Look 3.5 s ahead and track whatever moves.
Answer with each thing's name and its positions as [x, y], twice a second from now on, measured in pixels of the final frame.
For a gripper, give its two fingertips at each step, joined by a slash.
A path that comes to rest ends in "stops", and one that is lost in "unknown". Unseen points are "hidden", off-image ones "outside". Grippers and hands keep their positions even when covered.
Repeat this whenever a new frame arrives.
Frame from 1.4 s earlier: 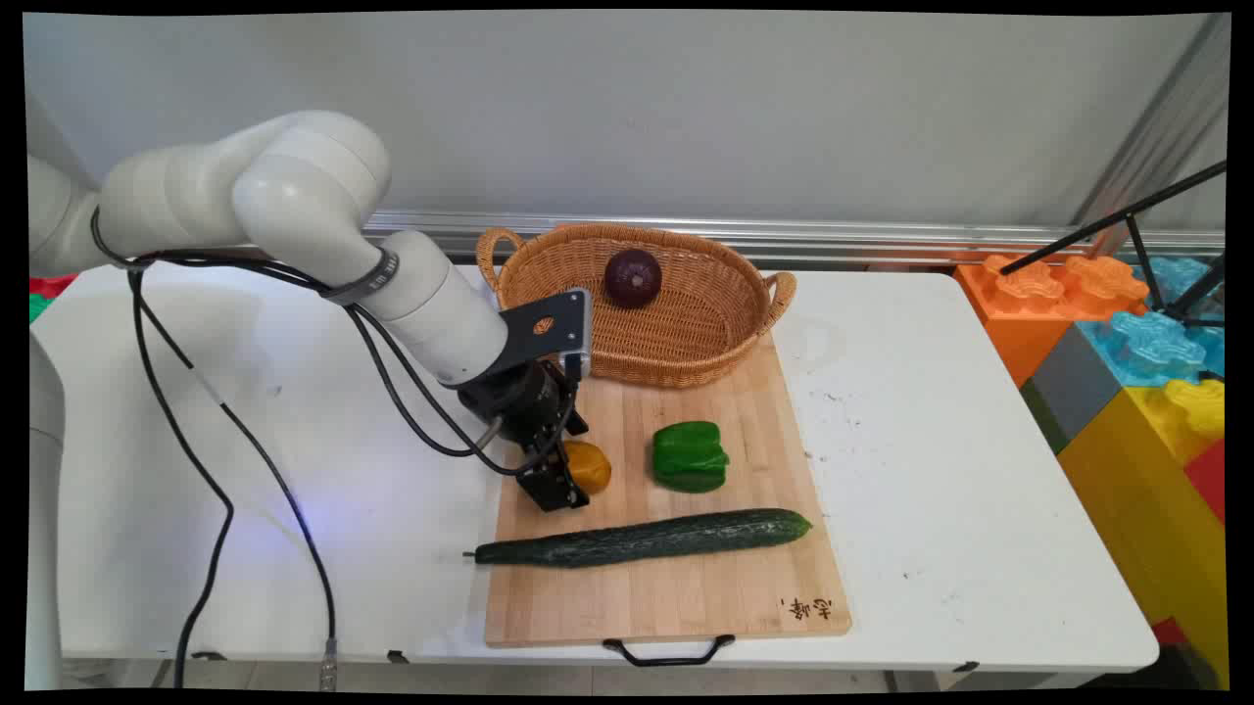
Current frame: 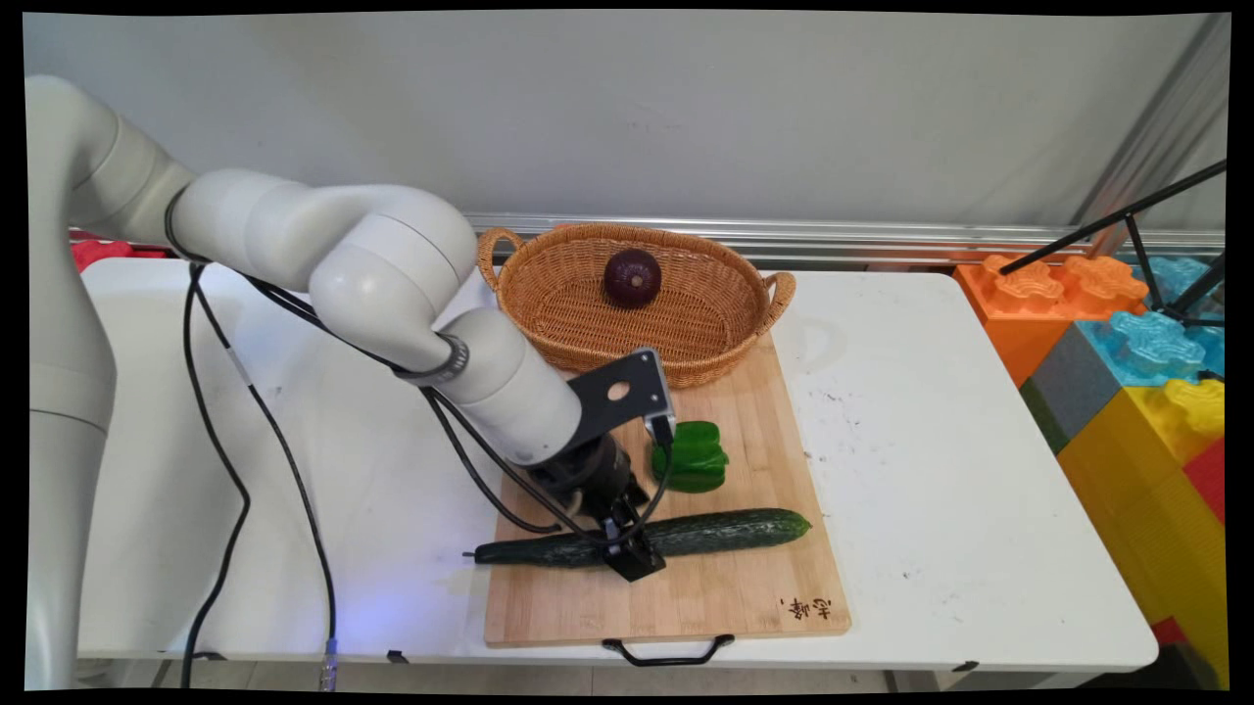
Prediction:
long green cucumber: [643, 539] [648, 533] [670, 488] [683, 358] [707, 261] [709, 231] [692, 238] [660, 267]
robot gripper: [647, 572]/[639, 499] [650, 554]/[644, 517] [673, 507]/[665, 472] [685, 376]/[675, 342] [704, 280]/[694, 248] [703, 249]/[697, 218] [686, 257]/[685, 225] [658, 286]/[657, 253]

